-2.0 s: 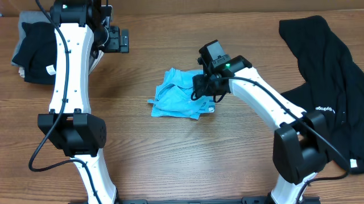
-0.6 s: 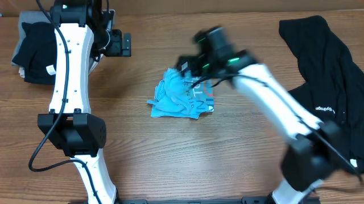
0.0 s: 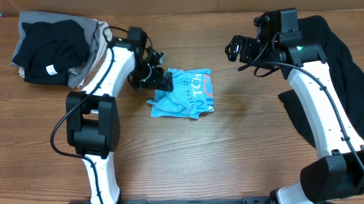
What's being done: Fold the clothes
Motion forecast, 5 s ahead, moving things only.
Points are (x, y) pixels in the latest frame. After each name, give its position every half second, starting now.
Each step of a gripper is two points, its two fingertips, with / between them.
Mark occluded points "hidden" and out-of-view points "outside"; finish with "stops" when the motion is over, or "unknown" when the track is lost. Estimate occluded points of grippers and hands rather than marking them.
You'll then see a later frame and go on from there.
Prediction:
light blue printed T-shirt: (183, 93) (183, 93) (184, 84) (118, 46) (63, 18) (56, 29) (49, 41) (46, 44) stops
robot's left gripper: (151, 85)/(172, 88) (162, 92)/(175, 96) (172, 81)/(173, 81) (115, 18)/(116, 17) (41, 10)/(42, 9) (36, 33)/(43, 26) (15, 52)/(41, 38) (16, 17)/(20, 17) (35, 45)/(44, 44) outside/(20, 9) outside
robot's right gripper: (227, 51)/(252, 56) (227, 51)/(252, 56) (228, 52)/(254, 58) (228, 52)/(254, 58) (229, 54)/(255, 59) (229, 57)/(255, 63) (229, 58)/(255, 63) (229, 57)/(255, 62) (230, 57)/(254, 63) (245, 41)/(276, 46) (278, 53)/(318, 55)

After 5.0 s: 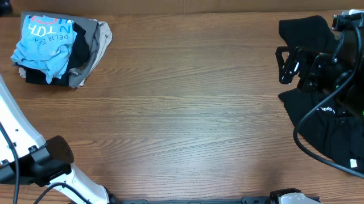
robot's left gripper: outside outside/(17, 21) outside/(18, 22) outside/(18, 22) outside/(18, 22) outside/(18, 22) outside/(18, 22) outside/(18, 22) outside/(39, 25) (40, 74)/(85, 76) (88, 94)/(123, 101)
robot's right gripper: (278, 53)/(318, 55) (272, 47)/(310, 50) (271, 84)/(304, 84) (265, 108)/(294, 108) (263, 113)/(291, 114) stops

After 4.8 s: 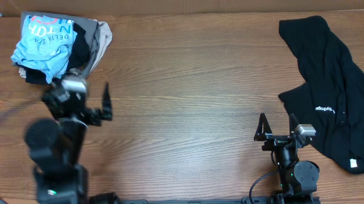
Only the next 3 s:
robot's left gripper: (66, 77)/(106, 82) (100, 109)/(133, 117) (103, 117)/(134, 123) stops

